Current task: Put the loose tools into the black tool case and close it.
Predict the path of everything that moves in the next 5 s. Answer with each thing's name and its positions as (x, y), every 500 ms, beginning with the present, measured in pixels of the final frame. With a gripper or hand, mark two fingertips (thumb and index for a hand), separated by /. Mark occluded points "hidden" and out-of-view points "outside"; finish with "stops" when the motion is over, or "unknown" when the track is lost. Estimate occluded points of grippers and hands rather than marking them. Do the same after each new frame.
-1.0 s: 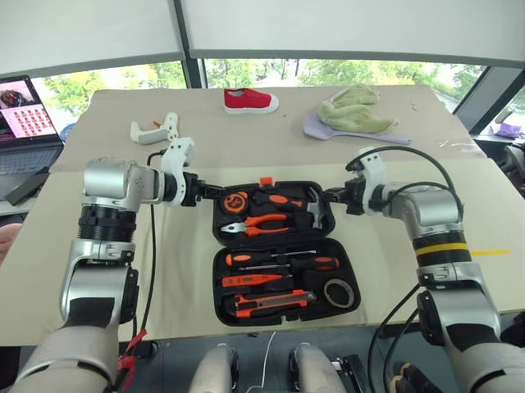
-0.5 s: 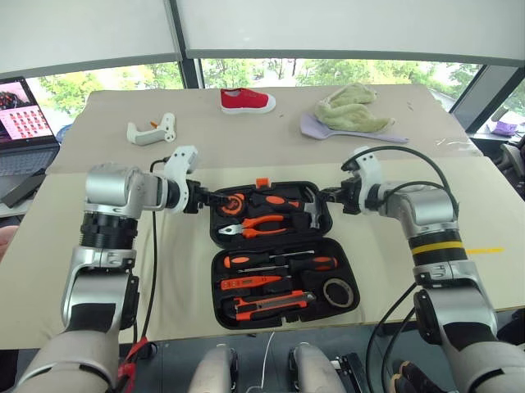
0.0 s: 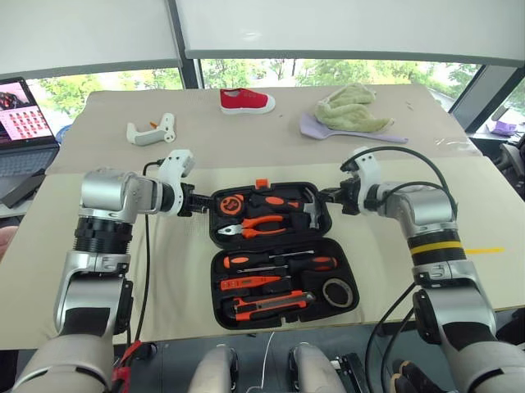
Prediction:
black tool case: (278, 253) (276, 248) (269, 226) (268, 240) (267, 255) (273, 257) (289, 238) stops
left gripper: (220, 201)/(220, 205) (221, 195)/(221, 198) (201, 174)/(202, 179) (209, 192)/(210, 196) (218, 210)/(218, 213) (225, 223)/(225, 226) (229, 237)/(229, 239) (284, 228)/(284, 231) (300, 231)/(299, 233) stops
right gripper: (317, 193)/(317, 196) (319, 192)/(319, 196) (340, 183)/(340, 188) (330, 236)/(329, 240) (319, 289)/(319, 292) (308, 300)/(308, 303) (327, 248)/(326, 251) (344, 275)/(344, 278) (336, 259)/(336, 262) (327, 260)/(326, 263) (320, 259)/(319, 262)

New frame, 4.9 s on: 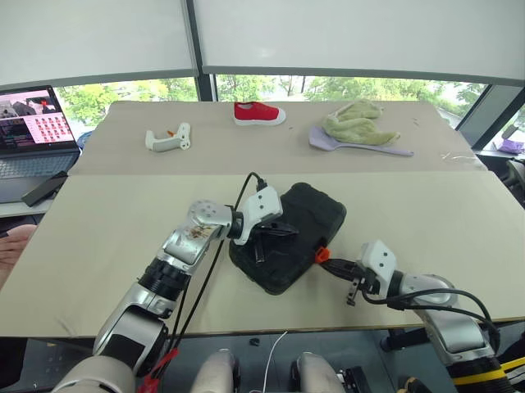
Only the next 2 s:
left gripper: (299, 231)/(298, 233) (294, 231)/(293, 233) (293, 234)/(292, 236) (283, 232)/(285, 238) (267, 227)/(274, 239)
right gripper: (320, 261)/(319, 264) (318, 251)/(317, 254) (319, 246)/(318, 249) (326, 252)/(325, 256) (330, 260)/(328, 266)
human hand: (7, 233)/(0, 241) (2, 237)/(0, 246) (2, 238)/(0, 247) (2, 239)/(0, 250) (2, 240)/(0, 254)

